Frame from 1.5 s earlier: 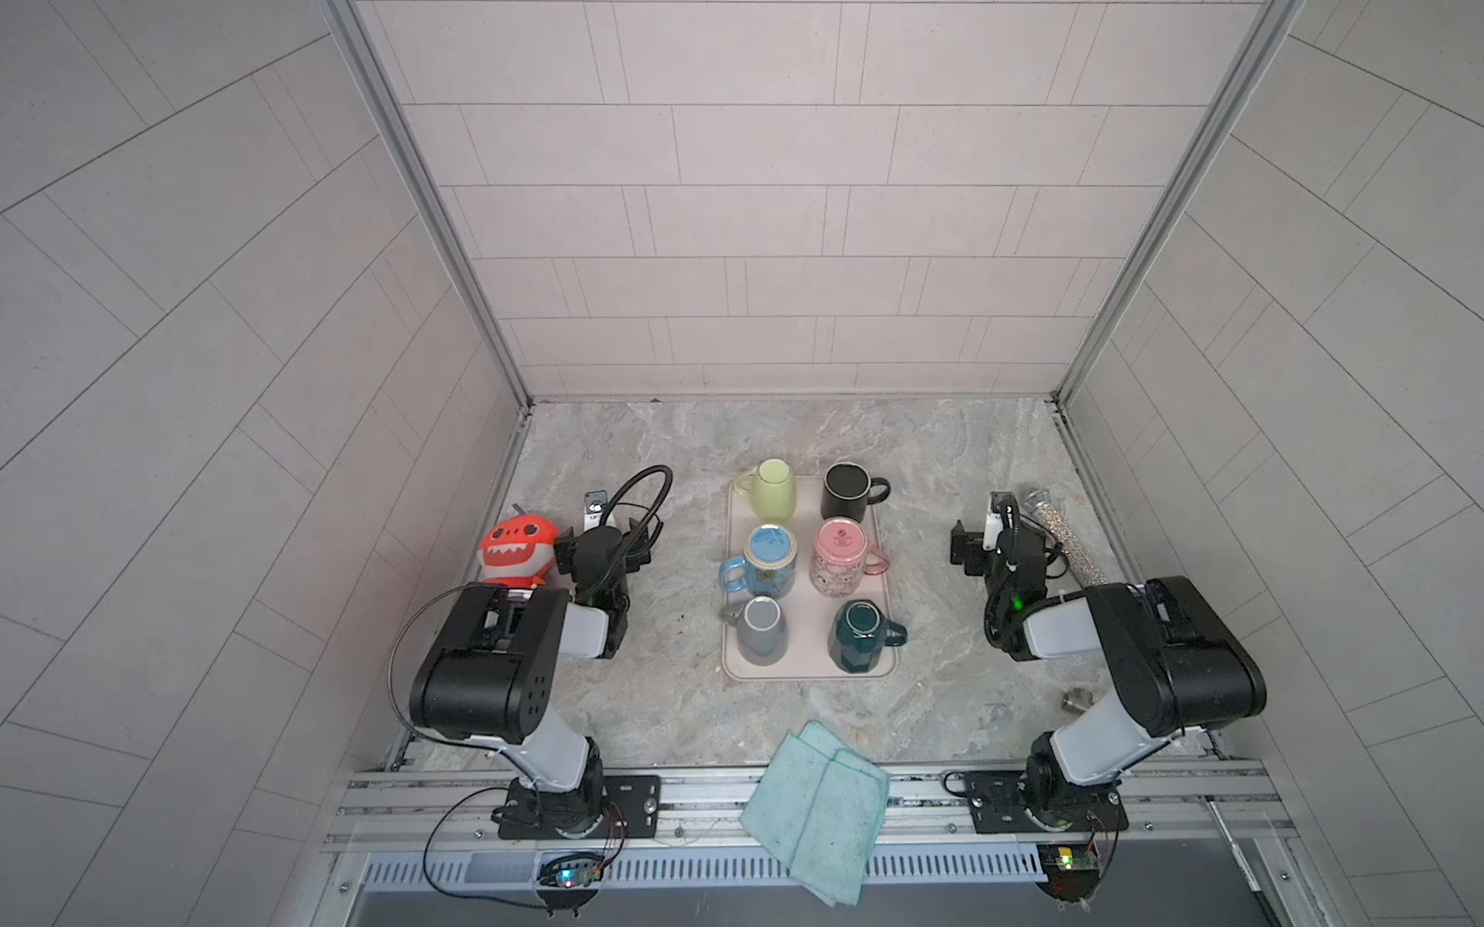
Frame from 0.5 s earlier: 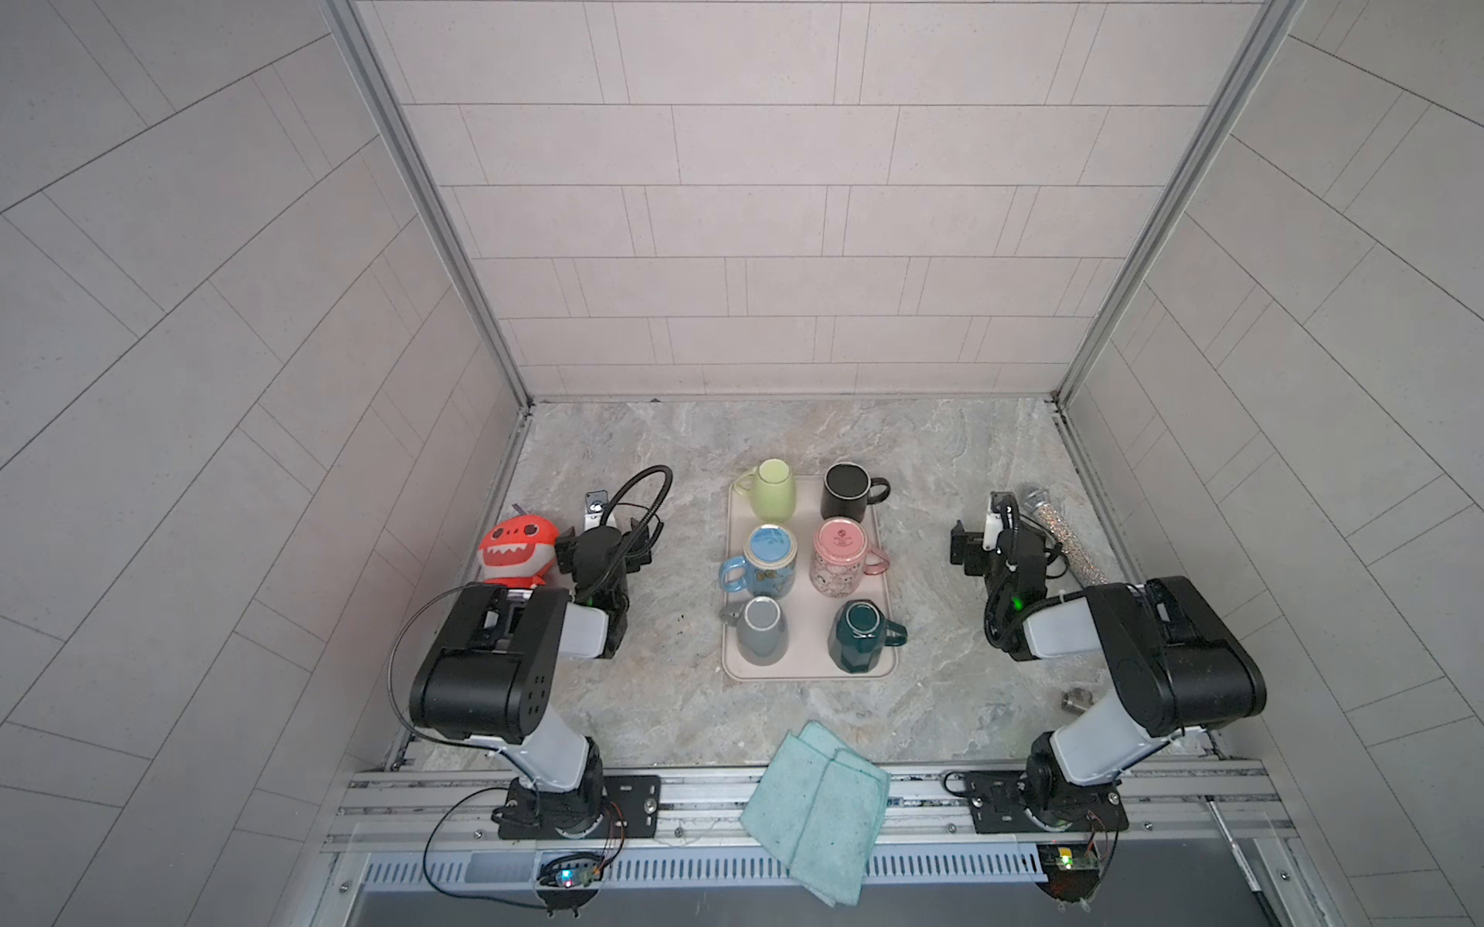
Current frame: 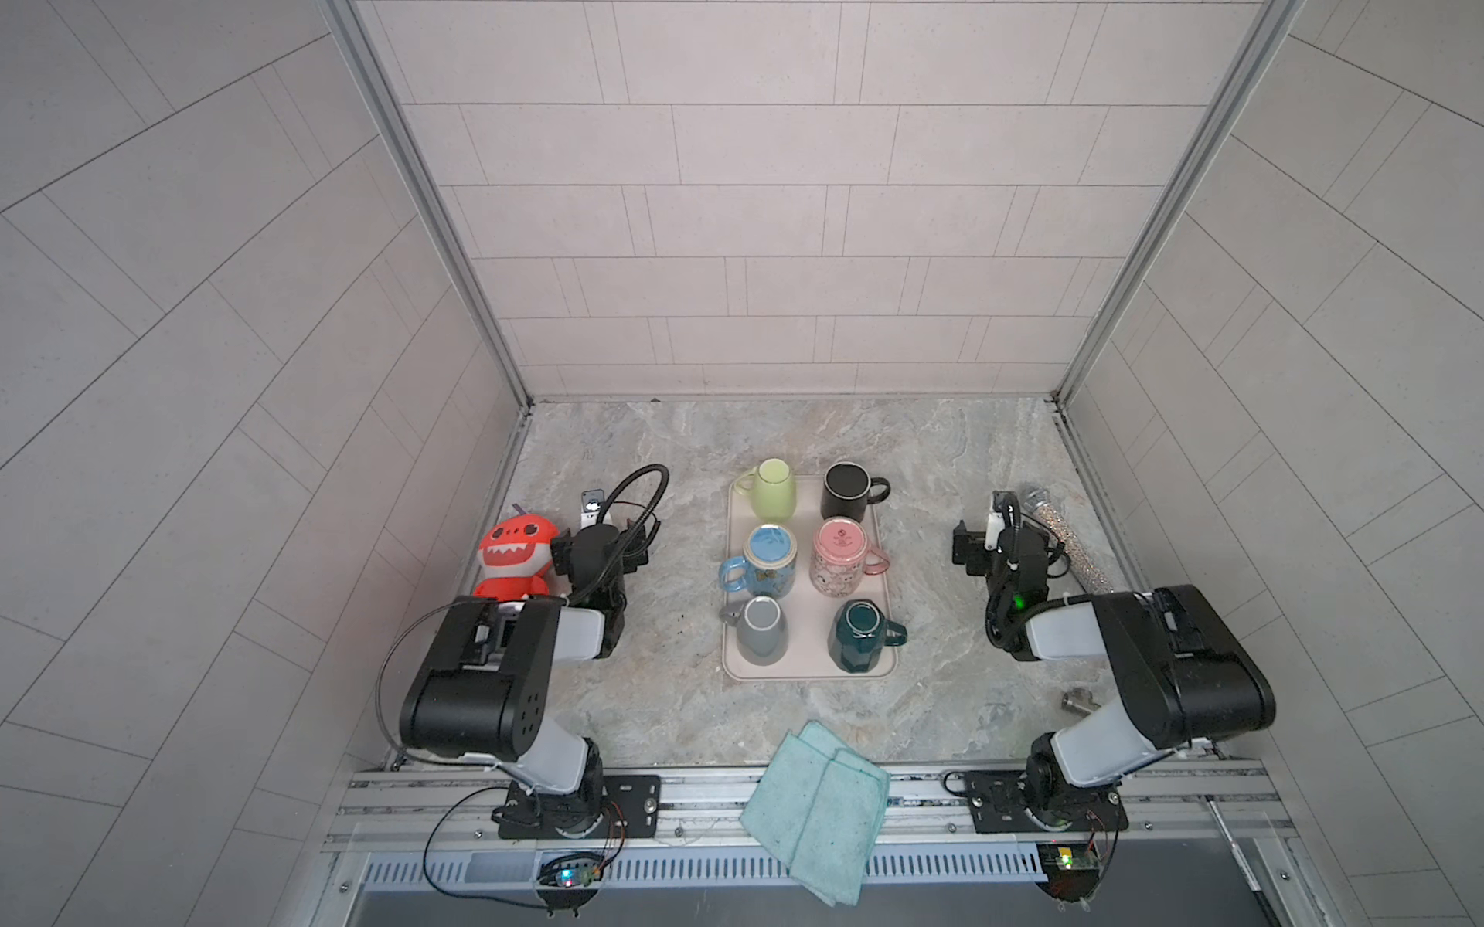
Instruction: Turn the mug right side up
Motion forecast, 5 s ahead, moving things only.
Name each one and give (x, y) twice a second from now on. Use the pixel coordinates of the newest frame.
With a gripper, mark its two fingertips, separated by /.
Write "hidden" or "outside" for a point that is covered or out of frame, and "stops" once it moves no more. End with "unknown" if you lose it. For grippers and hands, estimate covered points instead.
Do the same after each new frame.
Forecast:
left gripper: (577, 526)/(649, 526) (617, 495)/(659, 508) (656, 464)/(668, 490) (677, 449)/(675, 481) stops
right gripper: (960, 528)/(1029, 528) (958, 526)/(986, 522) (956, 523)/(943, 515) (943, 514)/(914, 499) (920, 501)/(896, 475) (897, 488)/(879, 451) (892, 496)/(876, 455) (880, 499)/(866, 461) (875, 500)/(863, 468) stops

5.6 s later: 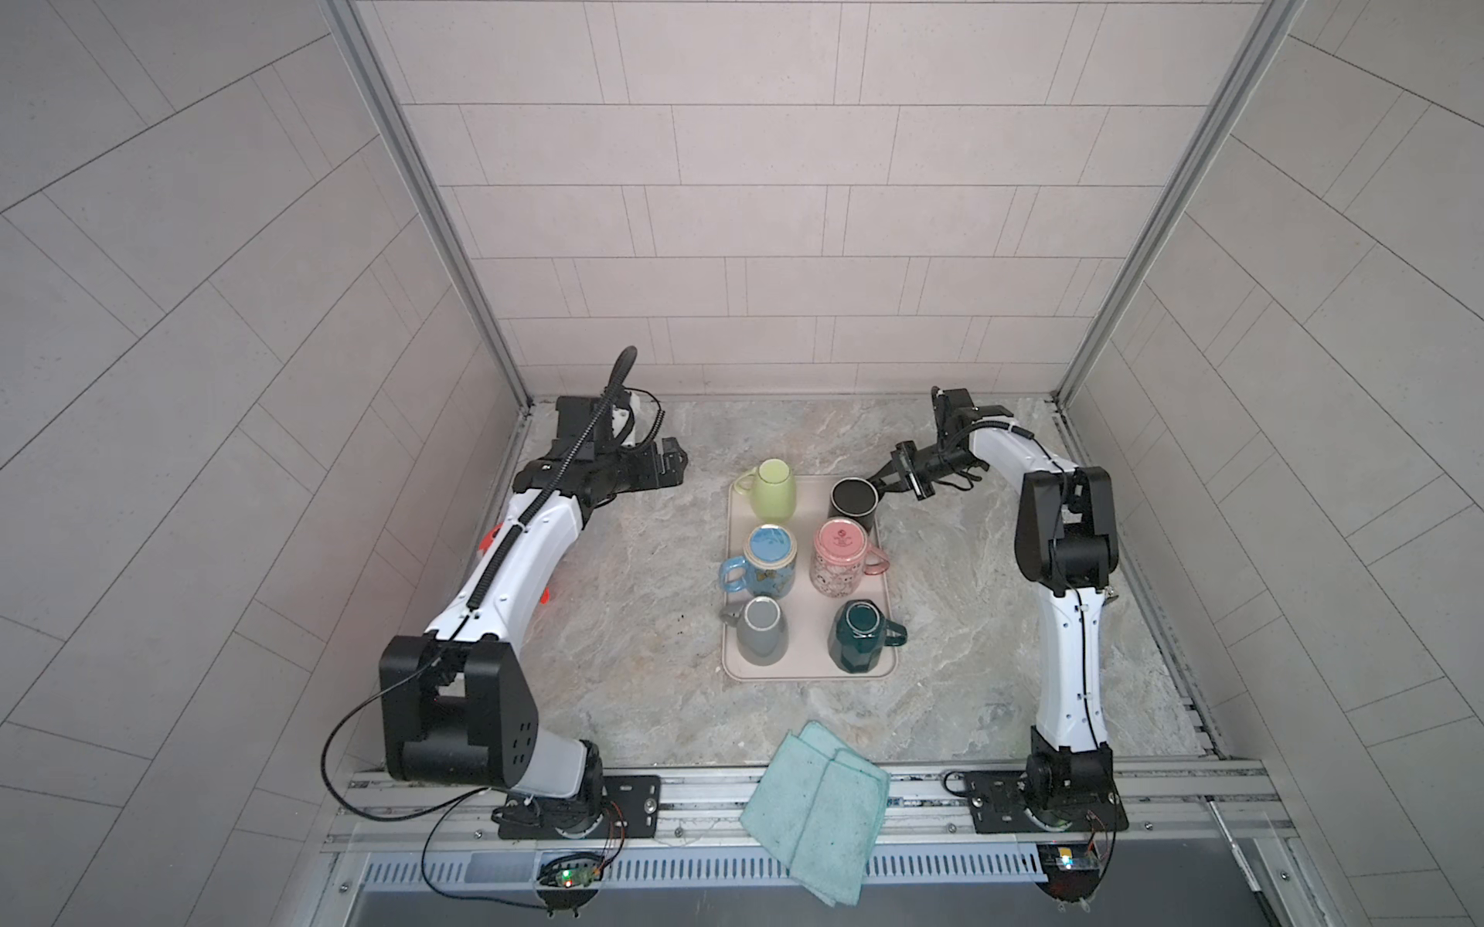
black mug: (853, 505) (851, 494) (846, 473) (845, 436) (832, 419) (830, 419) (828, 419) (831, 411) (835, 403) stops
left gripper: (686, 452)/(682, 480) (684, 452)/(682, 480) (684, 440)/(679, 468) (692, 392)/(685, 420) (721, 342)/(709, 370) (757, 339)/(750, 369) (793, 336)/(791, 368) (805, 342)/(802, 377) (816, 349)/(814, 386) (827, 356)/(821, 393) (828, 362)/(822, 391)
right gripper: (874, 491)/(869, 480) (867, 475)/(860, 466) (862, 453)/(855, 443) (856, 419)/(851, 406) (838, 408)/(835, 392) (835, 423)/(831, 406) stops

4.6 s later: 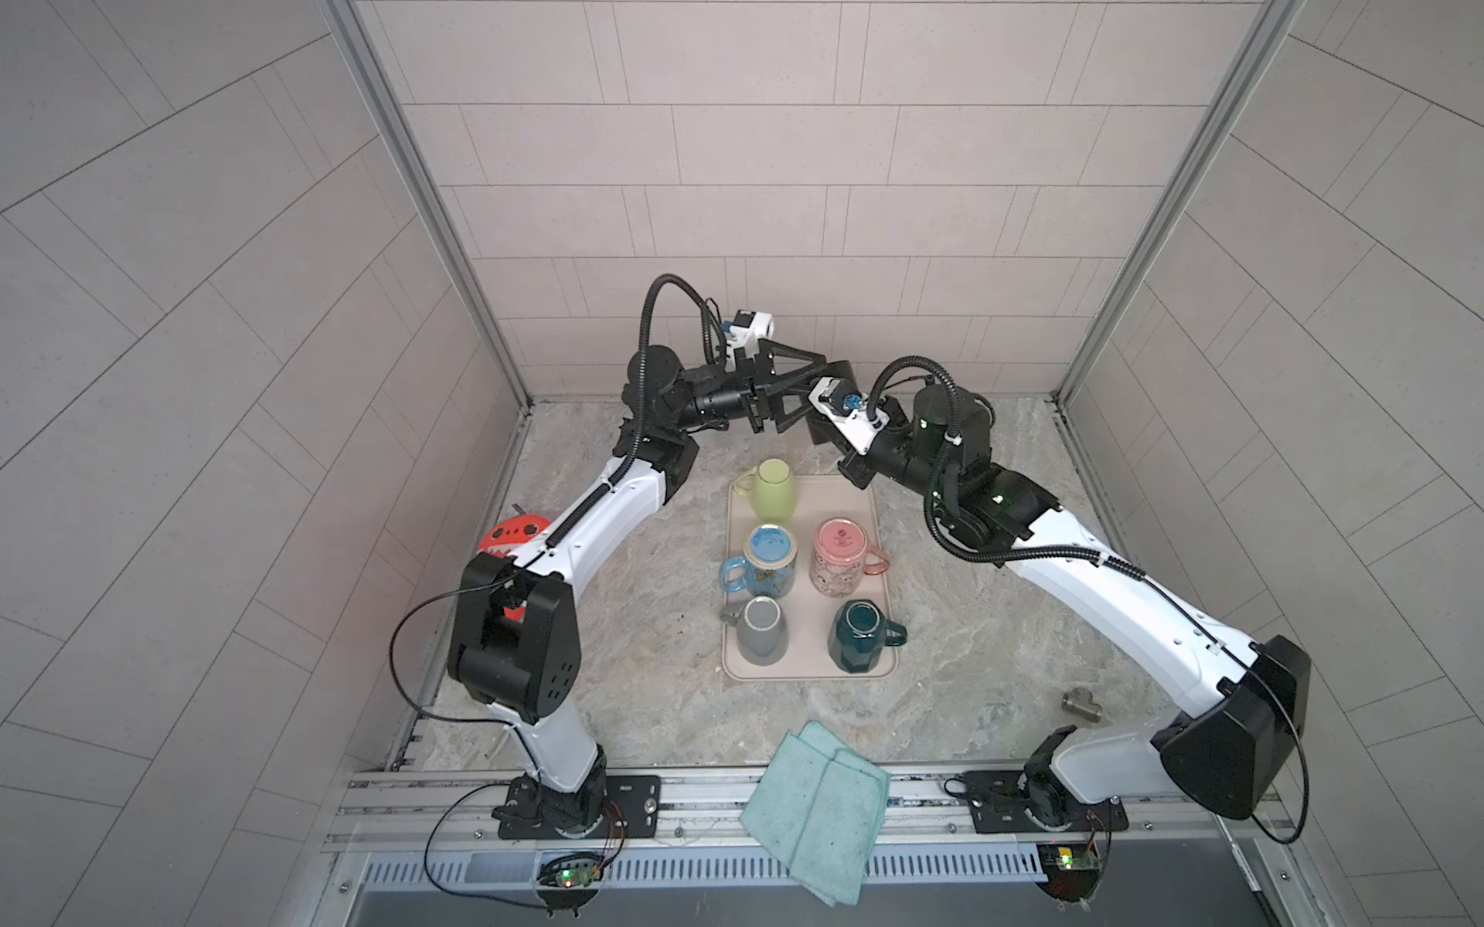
black mug: (832, 401) (829, 396) (826, 392) (788, 396) (747, 401) (707, 409) (669, 436) stops
left gripper: (828, 357)/(821, 394) (828, 362)/(822, 391) (828, 368)/(823, 387) (800, 375)/(793, 395) (770, 383)/(761, 403) (736, 393)/(728, 413) (675, 423)/(693, 435) (661, 432)/(687, 440) (664, 433)/(692, 440) stops
right gripper: (835, 429)/(828, 410) (833, 431)/(822, 409) (830, 433)/(817, 408) (843, 444)/(825, 414) (857, 456)/(835, 421) (871, 468)/(845, 428) (879, 485)/(852, 443) stops

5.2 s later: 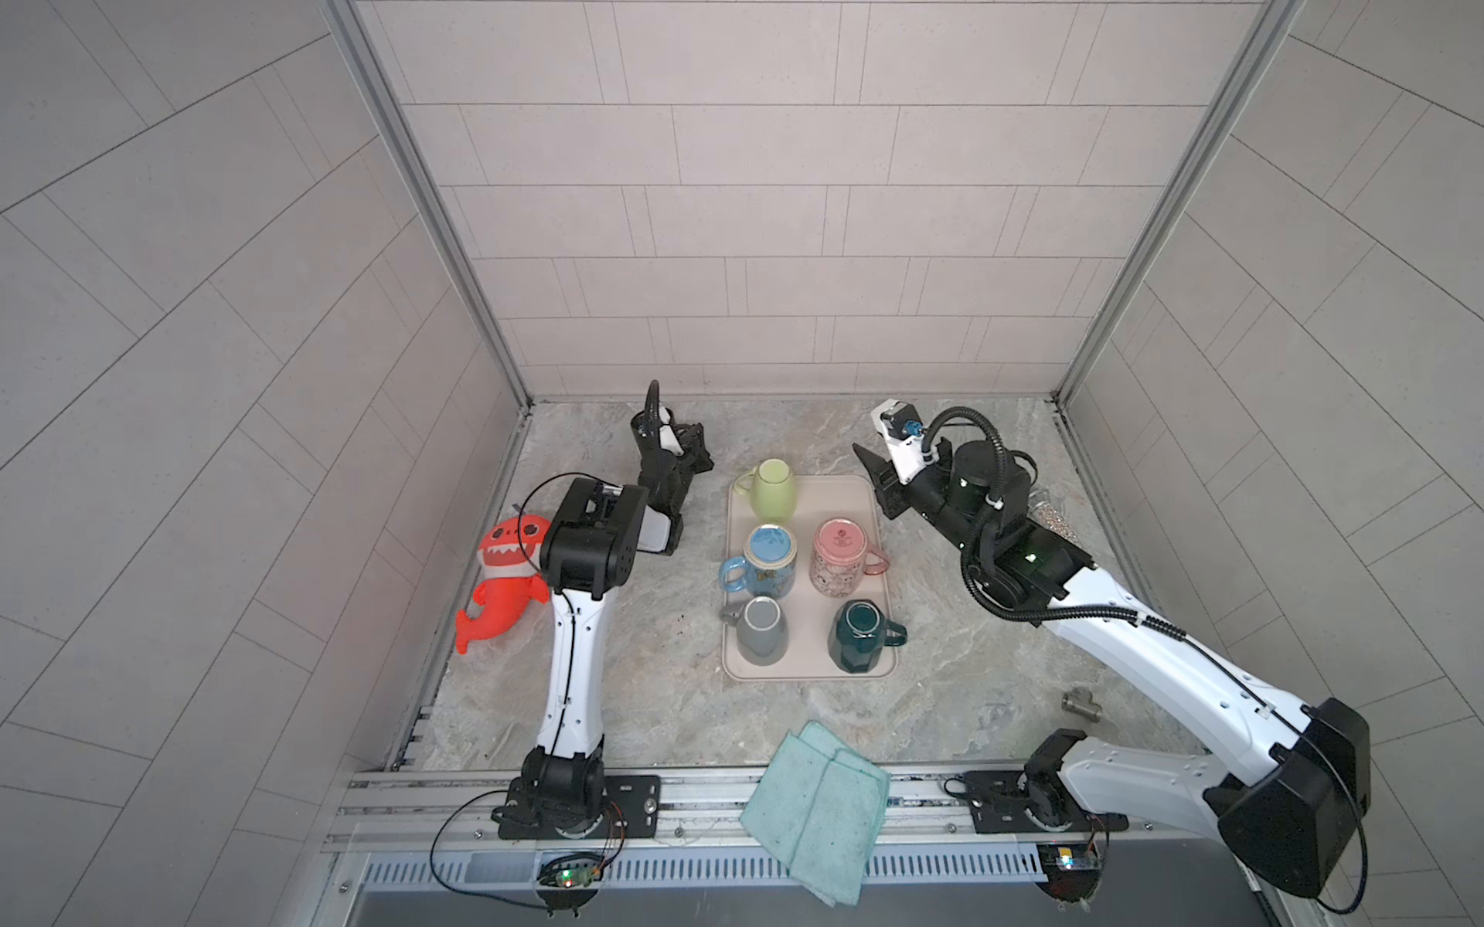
left gripper: (670, 433)/(700, 438) (664, 433)/(707, 436) (658, 439)/(713, 439) (653, 447)/(714, 449) (652, 456)/(718, 459) (655, 449)/(717, 453) (682, 389)/(722, 404) (722, 455)/(717, 474) (740, 459)/(723, 488) (747, 451)/(730, 485) (754, 458)/(738, 491)
right gripper: (876, 482)/(851, 440) (881, 484)/(855, 440) (883, 484)/(857, 442) (885, 488)/(860, 446) (889, 494)/(864, 451) (896, 498)/(870, 454) stops

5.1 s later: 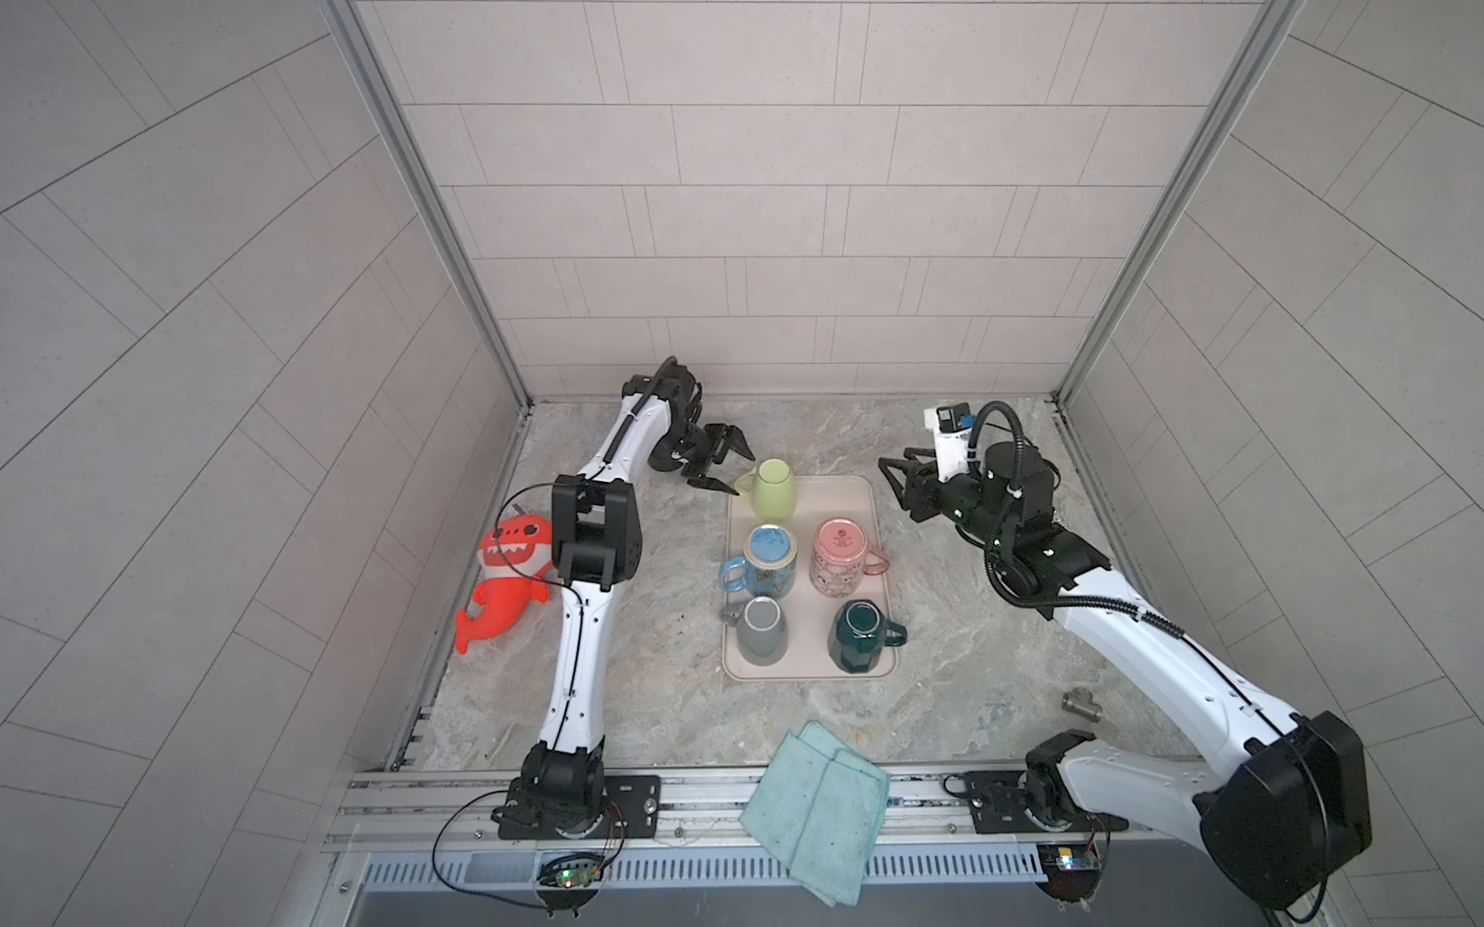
light green mug: (772, 489) (772, 489) (775, 493) (779, 497) (781, 501) (779, 509) (777, 503) (781, 495) (786, 486) (793, 465) (805, 414)
left gripper: (756, 461)/(740, 494) (761, 464)/(745, 495) (763, 471)/(749, 500) (764, 476)/(755, 500) (767, 478)/(761, 495) (774, 480)/(766, 492) (781, 472)/(770, 481) (790, 462)/(778, 471) (798, 450)/(787, 460) (804, 429)/(795, 438) (812, 382)/(805, 392)

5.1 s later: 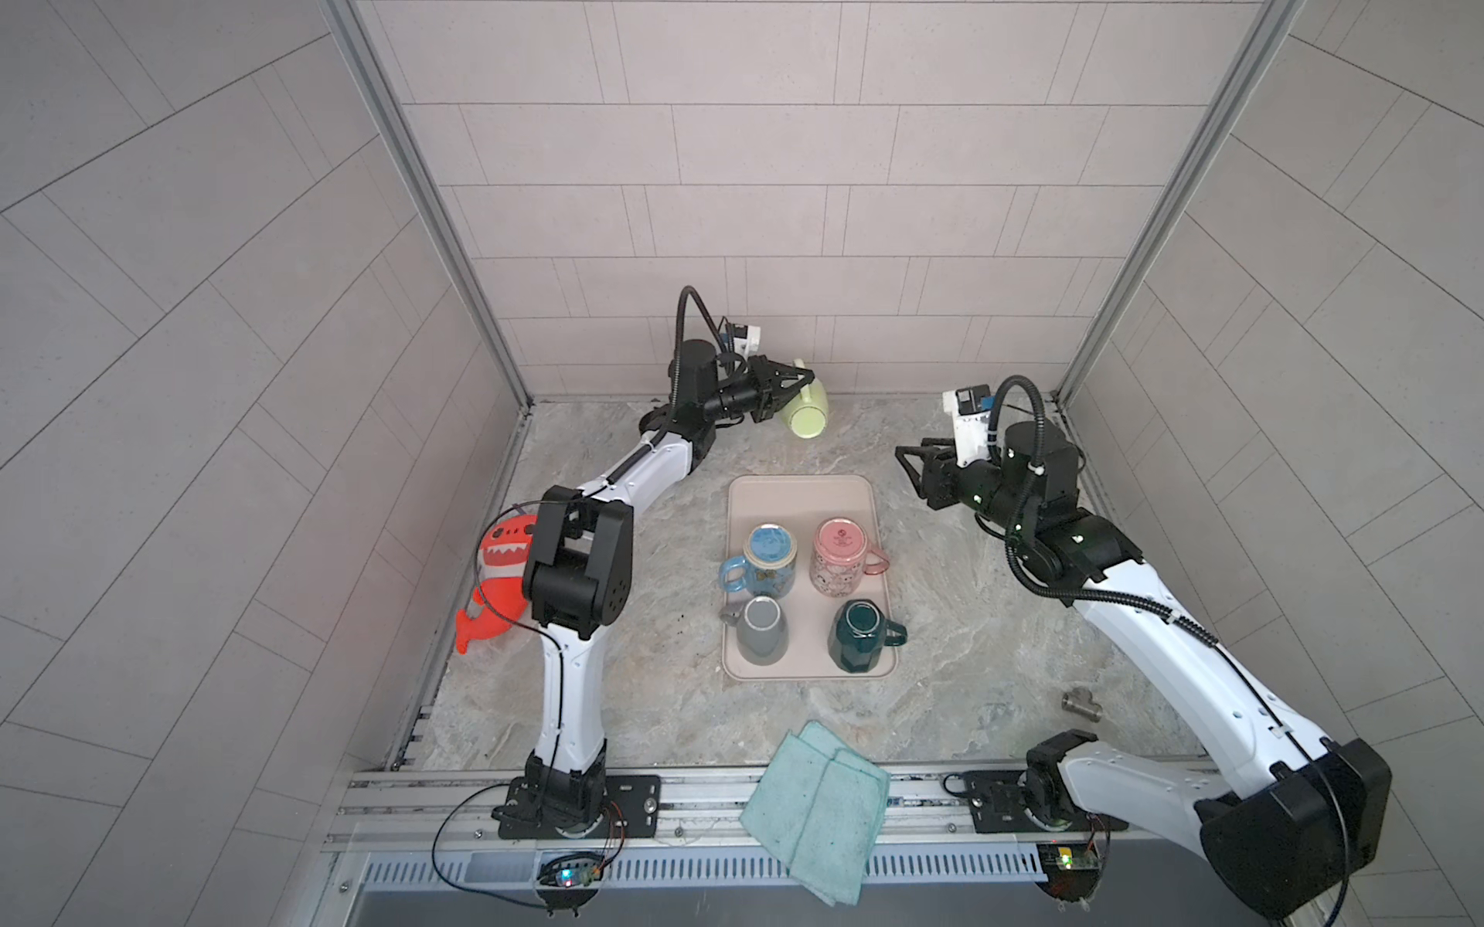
light green mug: (807, 403) (819, 398) (815, 402) (806, 410) (805, 413) (805, 412) (806, 414) (809, 419) (811, 425) (823, 430) (835, 433)
left gripper: (814, 373)/(807, 382) (825, 380)/(823, 389) (827, 393)/(827, 402) (827, 407)/(826, 415) (830, 414)/(828, 420) (832, 414)/(830, 421) (832, 414)/(830, 421) (832, 415)/(830, 425) (832, 417)/(830, 428) (835, 421)/(835, 435) (837, 424)/(839, 438)
right gripper: (916, 482)/(895, 450) (908, 394)/(897, 378) (880, 353)/(878, 341) (850, 374)/(851, 357) (831, 394)/(829, 376) (820, 403)/(815, 385) (817, 399)/(813, 385) (815, 400)/(811, 389) (812, 401)/(810, 393) stops

